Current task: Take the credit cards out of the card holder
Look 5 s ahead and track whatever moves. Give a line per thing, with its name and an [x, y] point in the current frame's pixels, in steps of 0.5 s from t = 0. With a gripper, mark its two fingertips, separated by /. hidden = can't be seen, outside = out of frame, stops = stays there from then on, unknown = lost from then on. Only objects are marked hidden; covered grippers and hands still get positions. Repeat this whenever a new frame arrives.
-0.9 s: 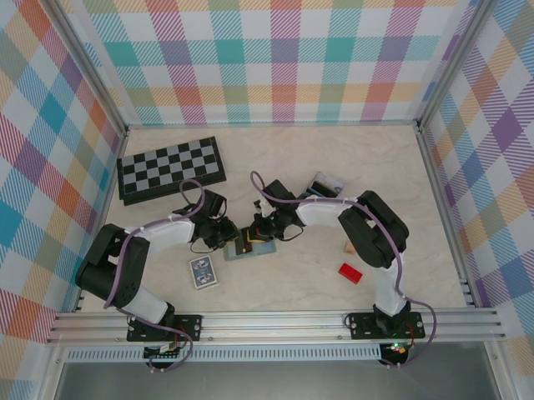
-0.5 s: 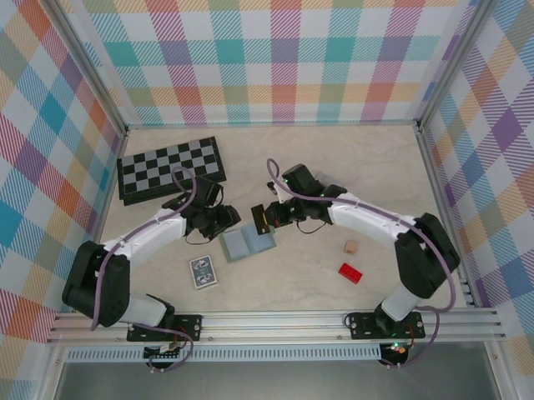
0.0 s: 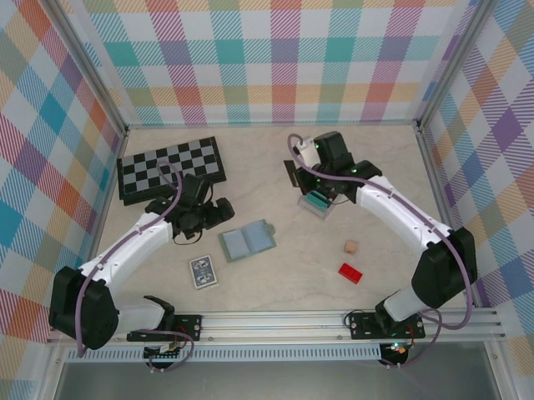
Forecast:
green card holder: [248, 240] [248, 240] [248, 240] [248, 240] [248, 240] [248, 240] [248, 240] [251, 239] [256, 238] [257, 234] [258, 233]
black credit card: [293, 173] [325, 158] [325, 176] [326, 183] [329, 188] hidden hidden hidden hidden hidden [325, 190]
robot's left gripper: [201, 226]/[227, 213] [194, 227]/[221, 214] [197, 231]/[223, 217] [199, 233]/[225, 219] [199, 233]/[226, 220] [209, 231]/[230, 219] [221, 238]/[232, 230] [226, 240]/[232, 236] [241, 231]/[241, 231] [239, 218]/[248, 212] [194, 186]/[222, 175]
robot's right gripper: [298, 174]/[298, 174] [329, 159]/[329, 159] [330, 177]/[330, 177] [331, 183]/[331, 183] [327, 187]/[330, 184] [319, 167]/[327, 162] [266, 205]/[275, 202] [256, 231]/[264, 230] [257, 234]/[264, 233] [255, 222]/[266, 221] [291, 157]/[322, 155]

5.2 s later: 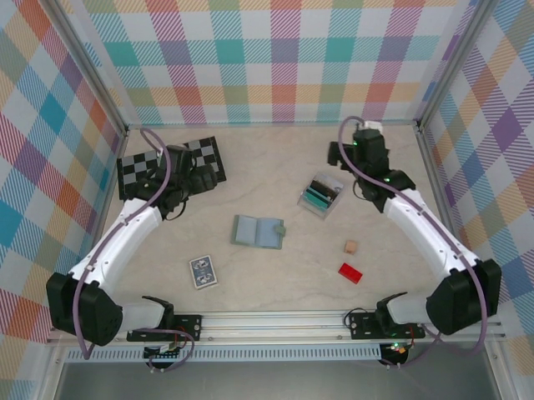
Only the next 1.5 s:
robot's left gripper: [176, 183]/[207, 175] [156, 204]/[186, 198] [165, 208]/[194, 205] [171, 202]/[200, 200]
robot's right gripper: [336, 147]/[369, 151] [367, 188]/[397, 196] [353, 192]/[382, 194] [354, 192]/[382, 192]

